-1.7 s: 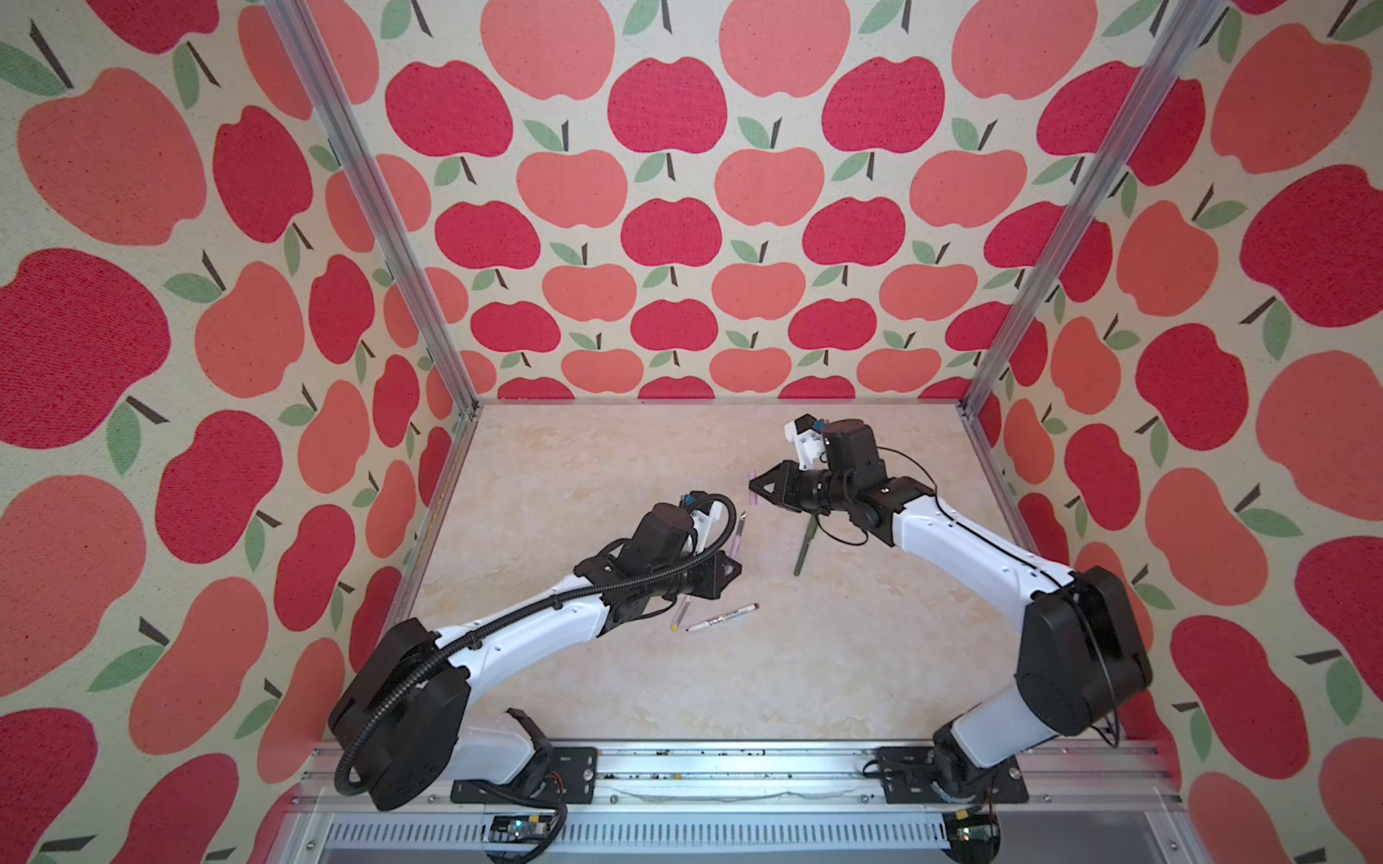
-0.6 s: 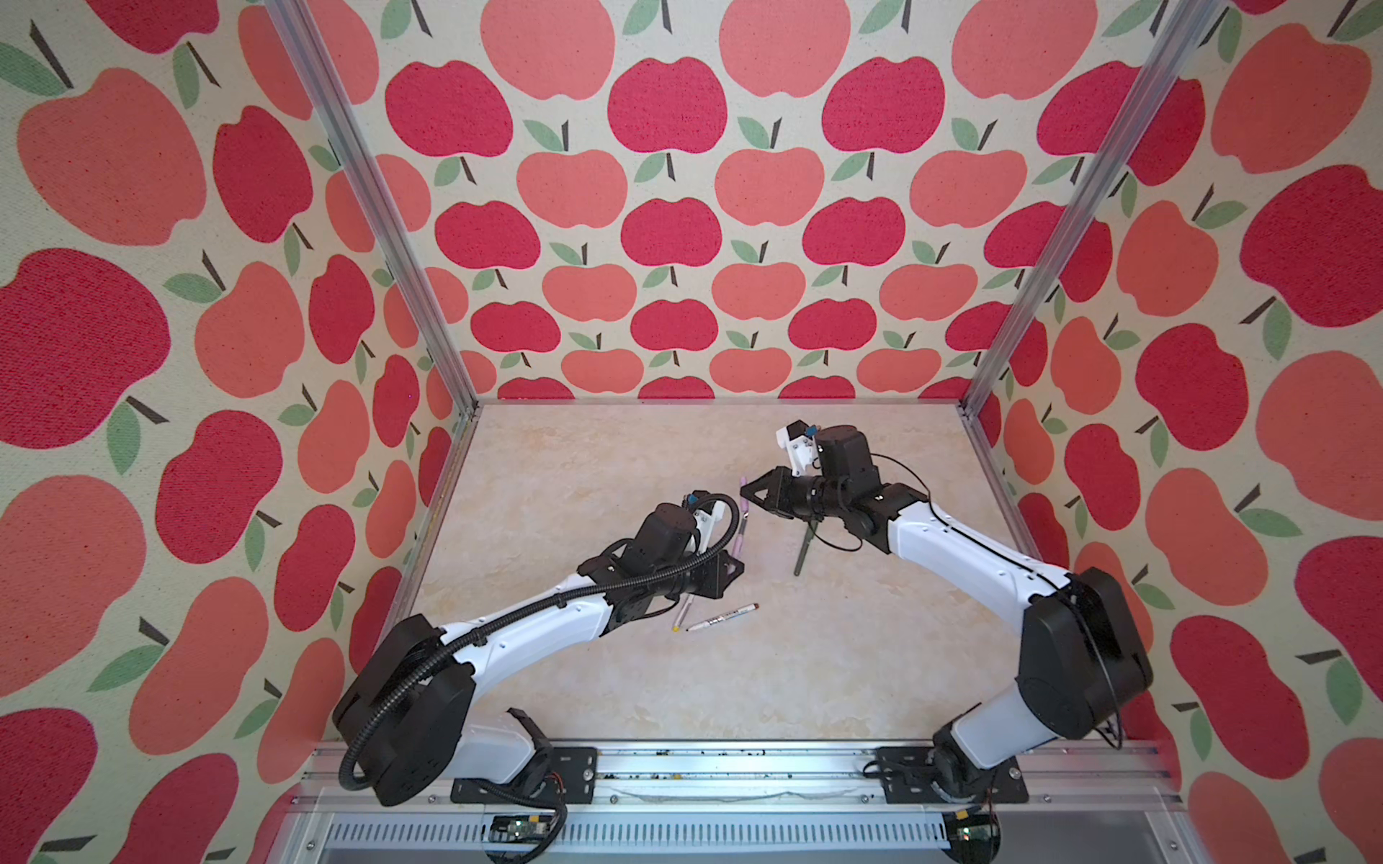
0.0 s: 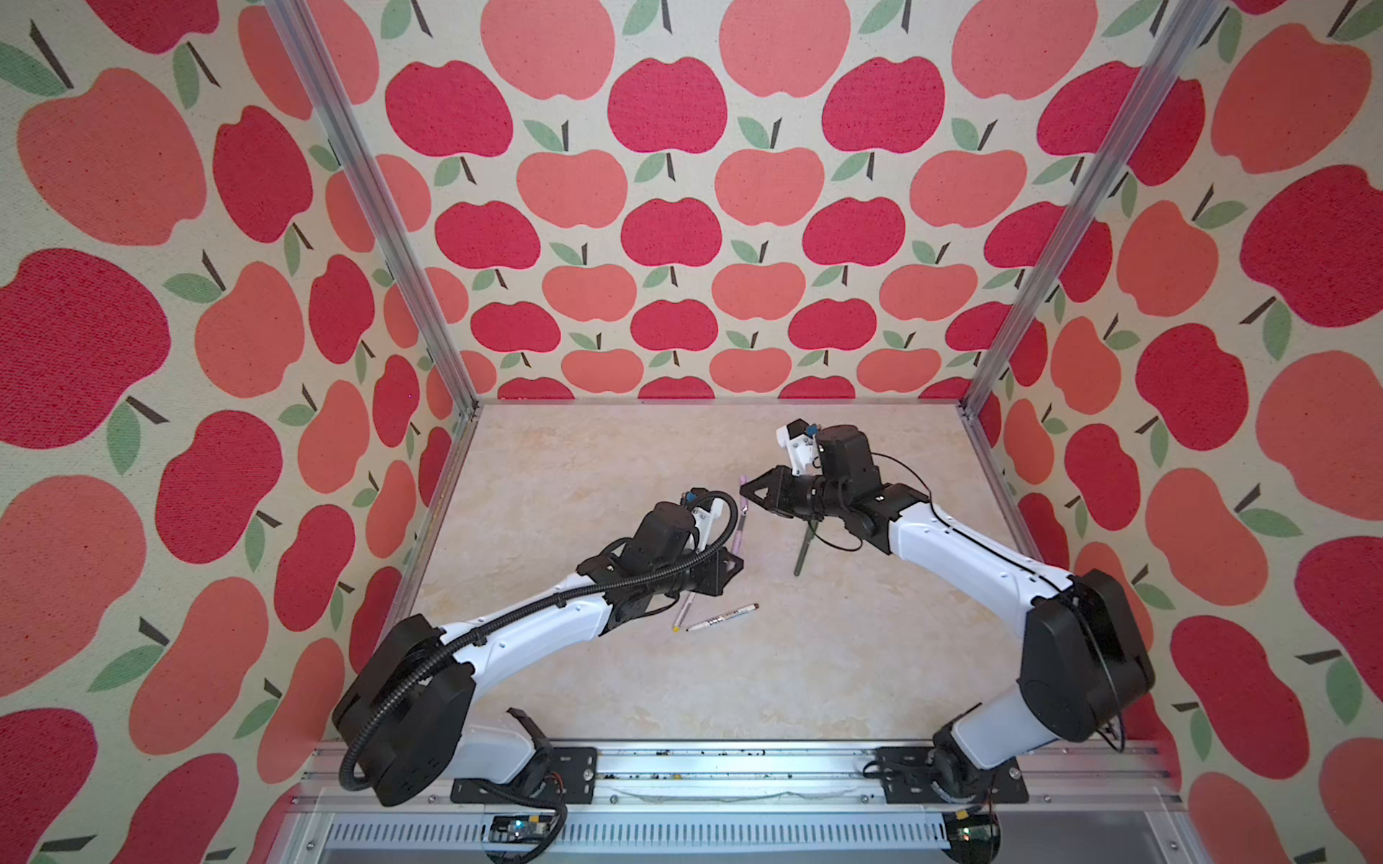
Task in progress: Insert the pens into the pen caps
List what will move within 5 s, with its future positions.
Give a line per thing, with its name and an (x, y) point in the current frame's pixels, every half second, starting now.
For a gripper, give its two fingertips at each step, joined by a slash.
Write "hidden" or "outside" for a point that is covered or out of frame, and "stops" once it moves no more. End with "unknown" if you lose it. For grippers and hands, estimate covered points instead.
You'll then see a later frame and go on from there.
pink pen: (735, 536) (735, 535) (735, 534) (735, 532) (735, 531) (733, 531) (731, 530) (728, 529) (726, 518) (724, 506) (721, 497)
pink pen cap: (743, 503) (743, 501) (743, 499) (745, 497) (746, 497) (744, 498) (740, 501) (737, 503) (734, 490) (731, 477) (729, 467)
left gripper: (743, 564)/(733, 557) (743, 563)/(733, 556) (743, 562)/(733, 555) (743, 562)/(733, 555) (743, 562)/(733, 555) (742, 561)/(732, 555) (741, 560)/(730, 554) (739, 559)/(728, 553) (736, 548)/(724, 542) (733, 536)/(721, 531) (728, 528)/(715, 523)

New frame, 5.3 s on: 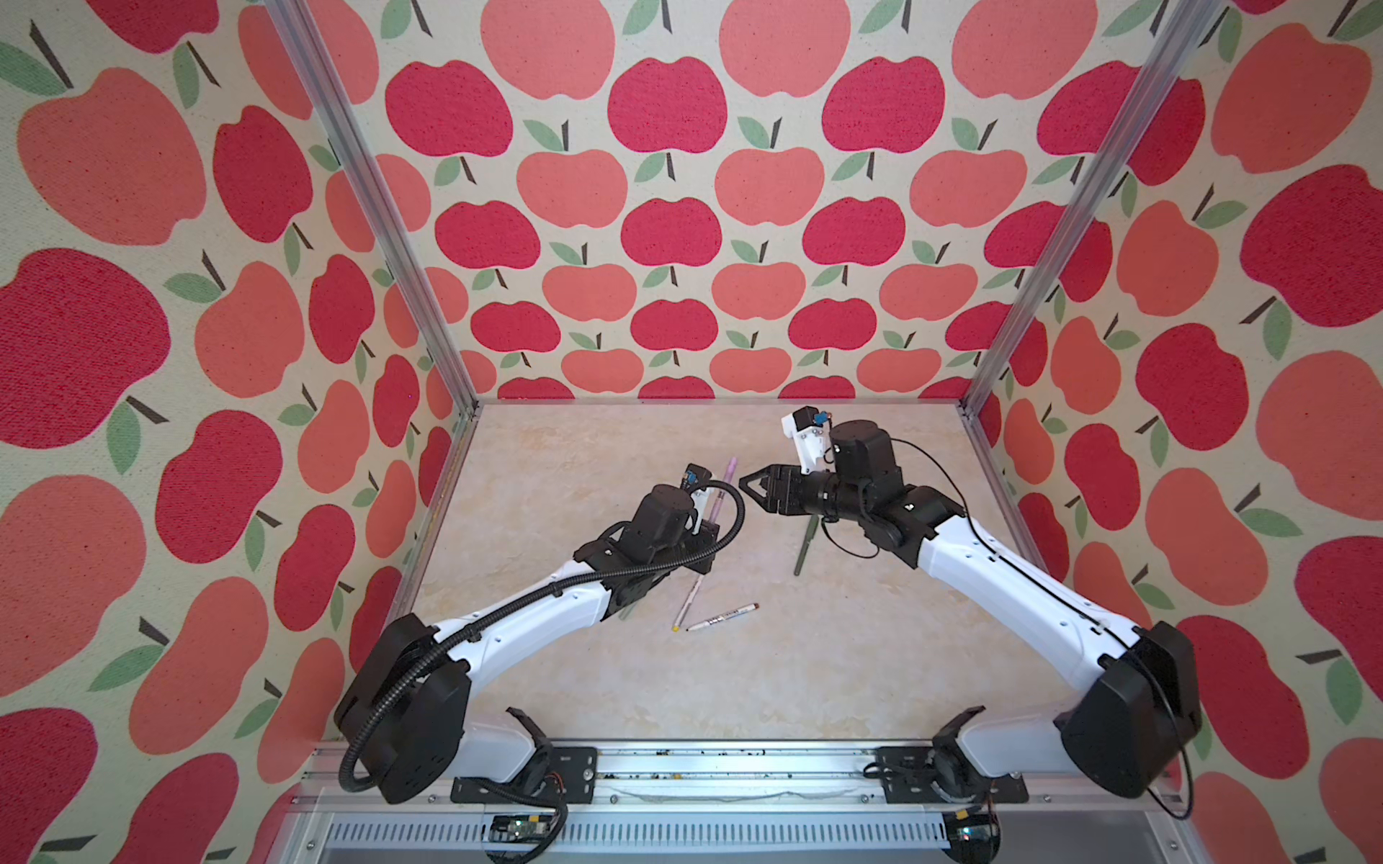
pink pen: (718, 499) (718, 508) (726, 512) (726, 511) (725, 508) (723, 503) (722, 498) (725, 491) (728, 483) (732, 482) (750, 494)
pink pen cap: (730, 469) (730, 482) (737, 482) (737, 481) (736, 479) (734, 476) (733, 472) (736, 466) (739, 462) (742, 461) (759, 466)
left gripper: (720, 529)/(707, 523) (722, 534)/(709, 527) (730, 538)/(718, 531) (731, 537)/(718, 530) (732, 534)/(718, 527) (729, 528)/(716, 522) (727, 520)/(714, 514) (729, 510)/(716, 503) (733, 500)/(720, 494) (736, 500)/(723, 494) (753, 517)/(740, 513)
right gripper: (739, 480)/(743, 488) (733, 471)/(735, 480) (733, 471)/(737, 480) (736, 470)/(738, 479) (736, 468)/(738, 476) (734, 464)/(736, 473) (733, 459)/(735, 468) (736, 452)/(738, 461) (739, 447)/(741, 455) (746, 444)/(749, 453) (782, 439)/(786, 450)

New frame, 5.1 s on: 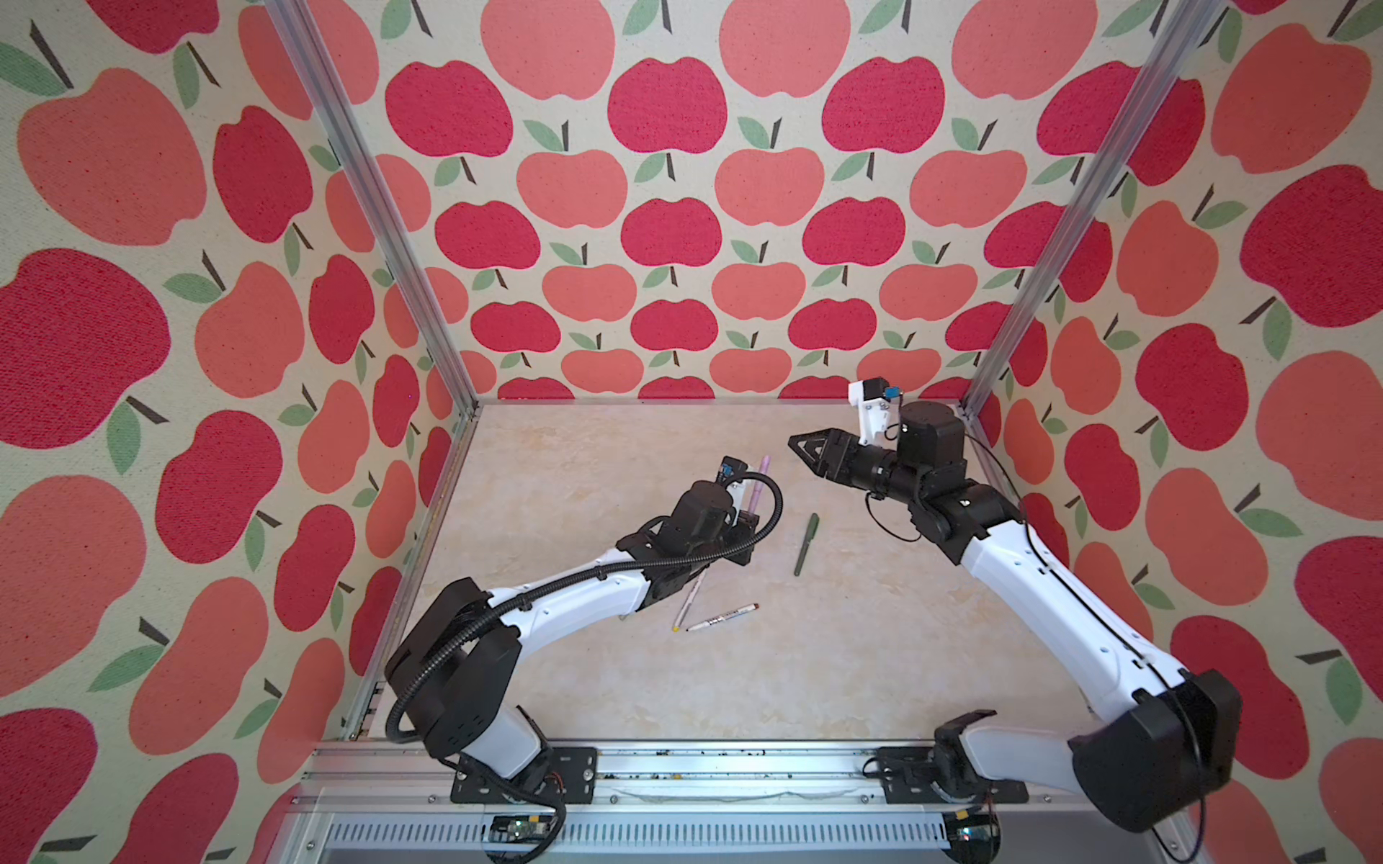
pink pen: (754, 497) hidden hidden hidden hidden hidden (767, 546) (767, 546) hidden hidden hidden
pink pen cap: (763, 467) hidden hidden hidden hidden hidden (774, 525) (774, 525) hidden hidden (774, 525)
left gripper: (756, 521)/(743, 516) (773, 545)/(757, 542) (780, 558)/(762, 555) (780, 558)/(760, 556) (780, 559)/(759, 557) (777, 551)/(755, 549) (771, 537)/(749, 532) (698, 541)/(680, 532) (624, 558)/(609, 538) (615, 559)/(600, 530) (612, 559)/(597, 526)
right gripper: (789, 438)/(793, 449) (824, 459)/(830, 472) (838, 468)/(844, 483) (836, 472)/(843, 487) (834, 477)/(841, 492) (833, 479)/(841, 494) (830, 481)/(841, 496) (773, 527)/(787, 541) (717, 595)/(737, 606) (707, 617)/(730, 628) (704, 619)/(728, 629)

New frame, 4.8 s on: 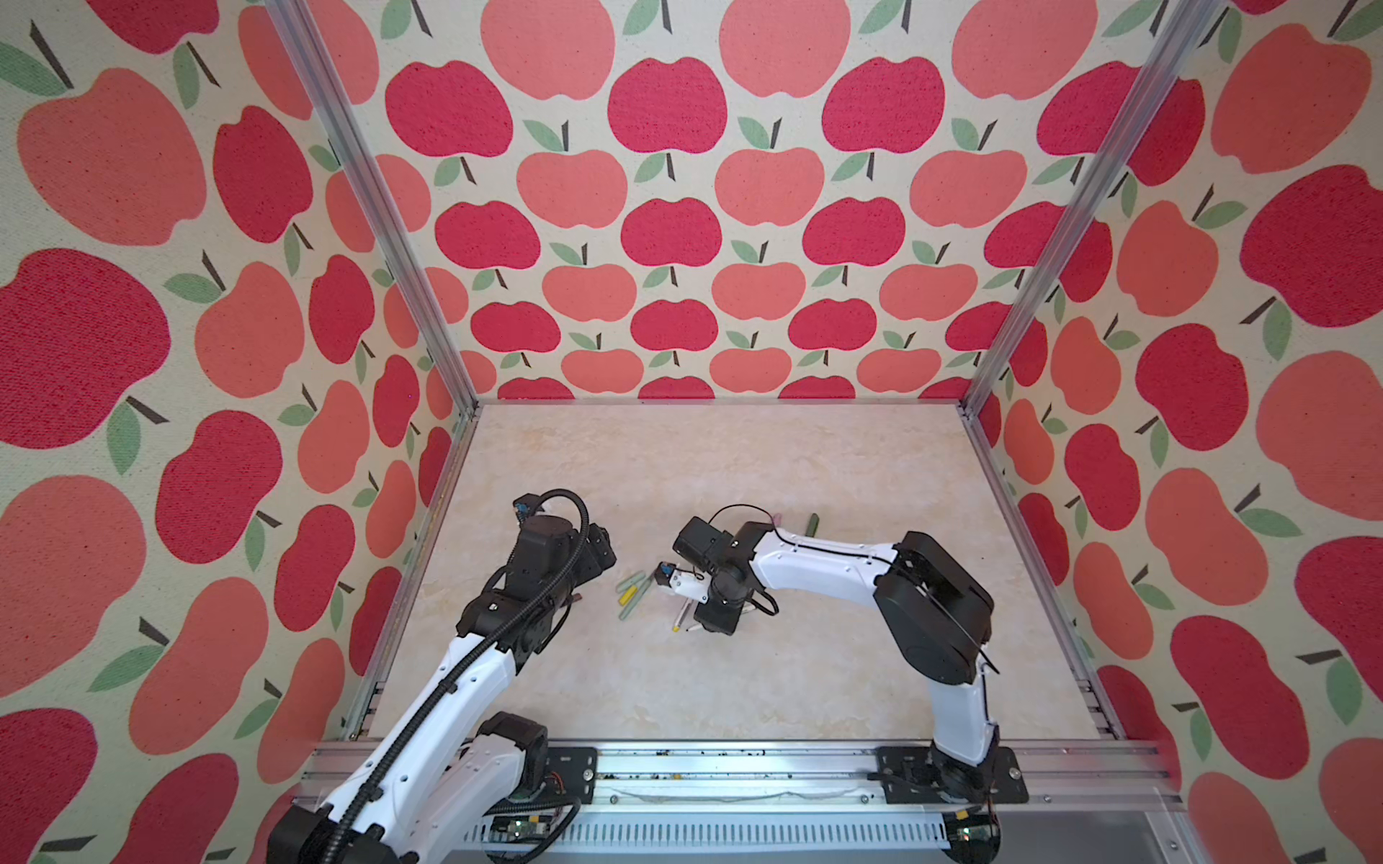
white pen with brown end: hidden (726, 620) (731, 613) (717, 551) (701, 496) (689, 488) (685, 497) (683, 497) (594, 505) (503, 536) (470, 557)
left gripper: (614, 559)/(599, 527) (609, 558)/(594, 525) (609, 559)/(595, 525) (620, 566)/(628, 527) (650, 572)/(677, 534) (674, 564)/(704, 527) (680, 551)/(707, 520) (682, 537)/(701, 517) (614, 557)/(615, 532) (549, 593)/(541, 572) (527, 611)/(516, 593)
right gripper: (702, 620)/(728, 631) (707, 618)/(728, 628) (717, 608)/(733, 617) (708, 539)/(716, 546) (696, 481)/(699, 488) (685, 474)/(687, 481) (681, 480)/(683, 487) (681, 482)/(683, 488) (663, 496)/(674, 501) (605, 577)/(625, 581) (565, 616)/(589, 622)

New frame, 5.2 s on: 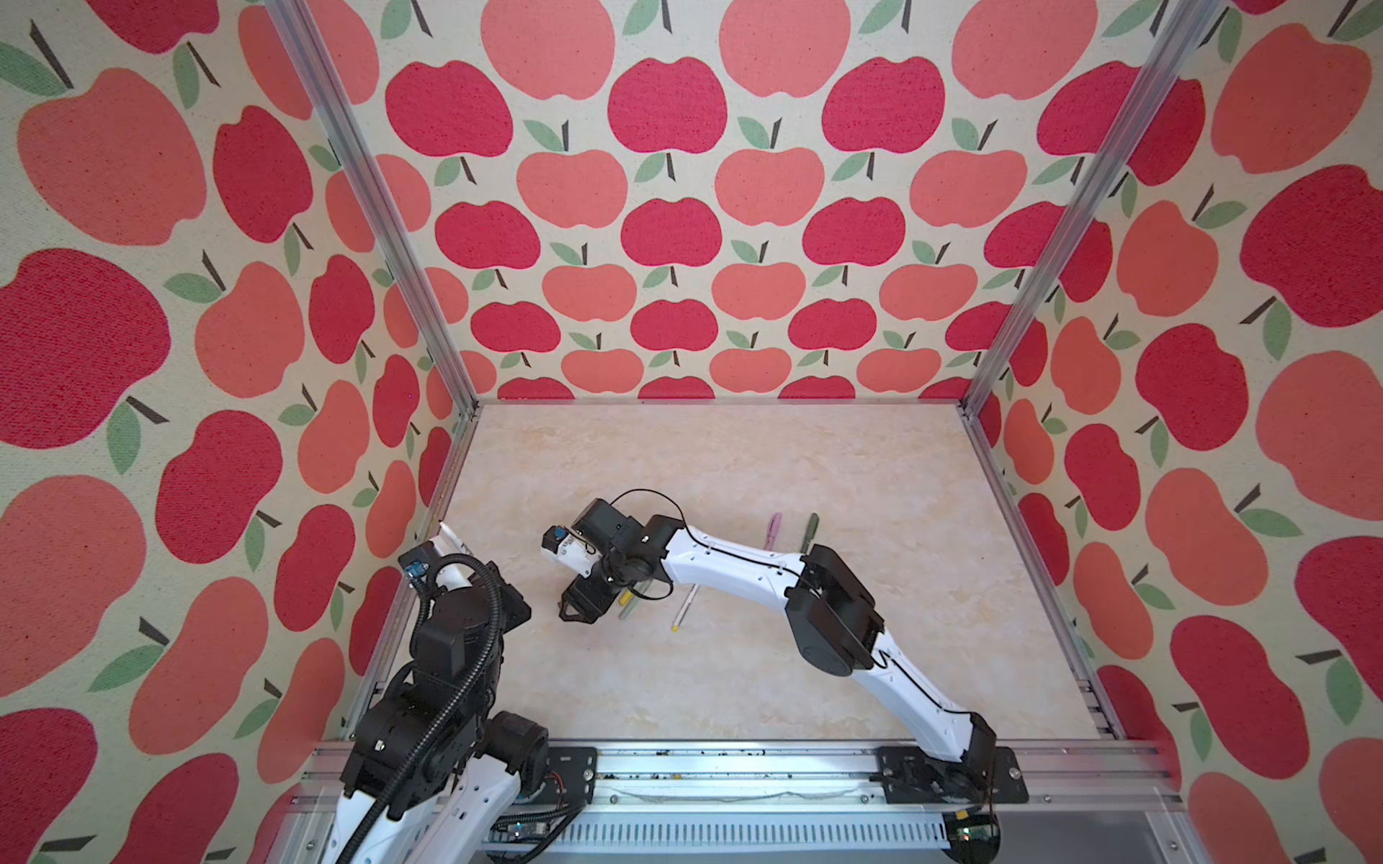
white pen with brown end: (467, 559) (464, 562) (463, 562) (464, 561) (465, 560) (467, 559) (472, 555) (476, 552) (488, 547) (553, 533) (596, 529)
left gripper: (525, 613)/(512, 594) (523, 618)/(510, 599) (521, 620)/(508, 600) (522, 618)/(509, 599) (524, 616)/(511, 596) (526, 613)/(513, 594) (529, 611)/(516, 592) (533, 609)/(520, 589) (542, 605)/(529, 586) (587, 589)/(575, 575) (616, 582)/(605, 571)
right gripper: (560, 616)/(583, 622) (551, 621)/(574, 625) (551, 615)/(571, 618) (553, 605)/(571, 611) (557, 599)/(572, 608) (562, 592)/(575, 603) (578, 579)/(590, 589) (594, 565)/(605, 576) (614, 551)/(625, 562) (665, 537)/(676, 546) (680, 530)/(691, 539)

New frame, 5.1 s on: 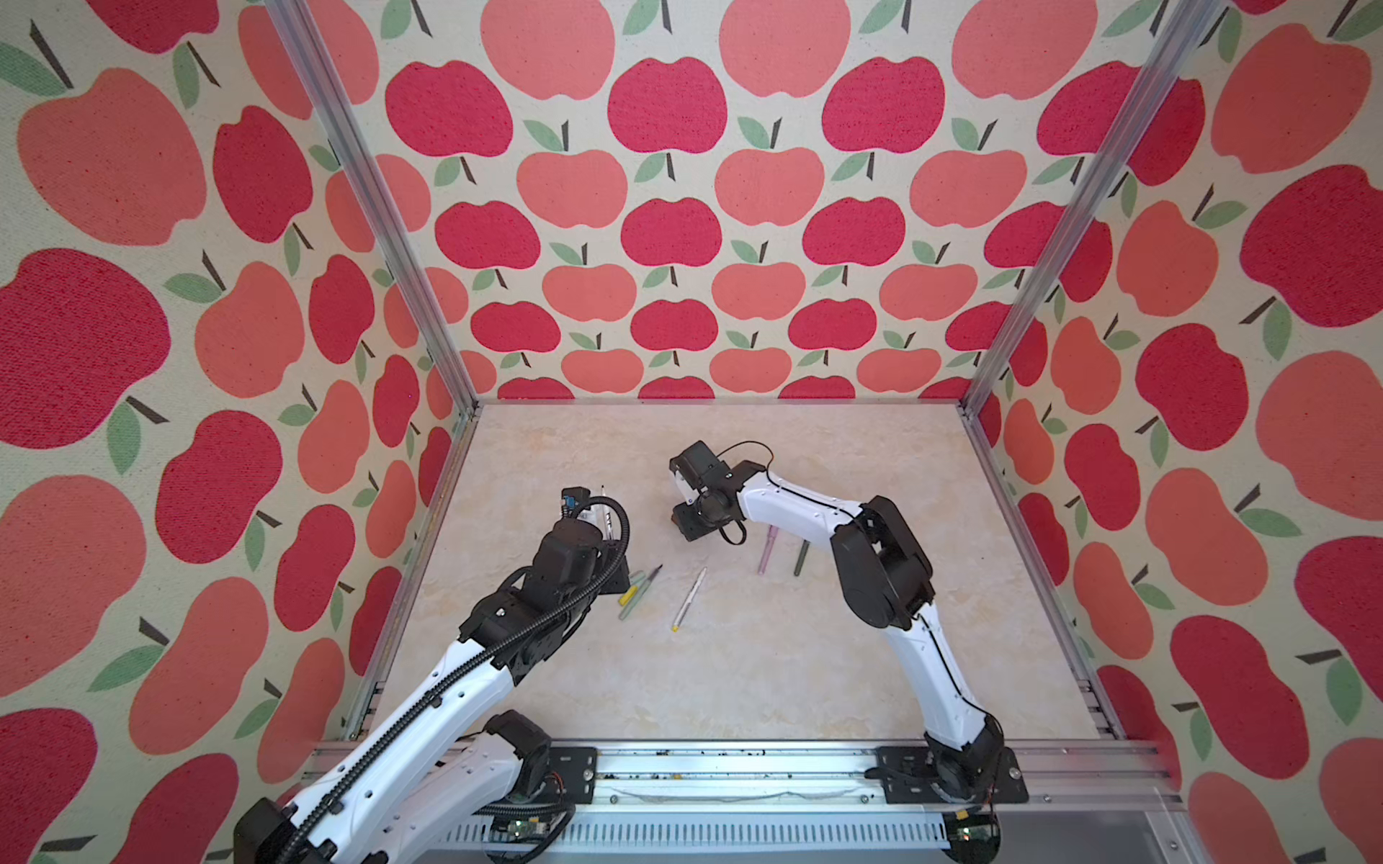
white pen with brown end: (605, 529) (607, 527) (612, 527) (649, 534) (698, 544) (710, 535) (709, 529) (707, 522) stops
left gripper: (622, 581)/(612, 570) (625, 579)/(614, 568) (627, 579)/(616, 568) (660, 580)/(650, 572) (705, 581)/(694, 577) (720, 559)/(710, 555) (720, 554)/(709, 550) (718, 549)/(707, 545) stops
right gripper: (681, 529)/(691, 538) (672, 525)/(683, 534) (672, 527)/(683, 536) (695, 504)/(703, 513) (722, 462)/(726, 473) (716, 459)/(720, 468) stops

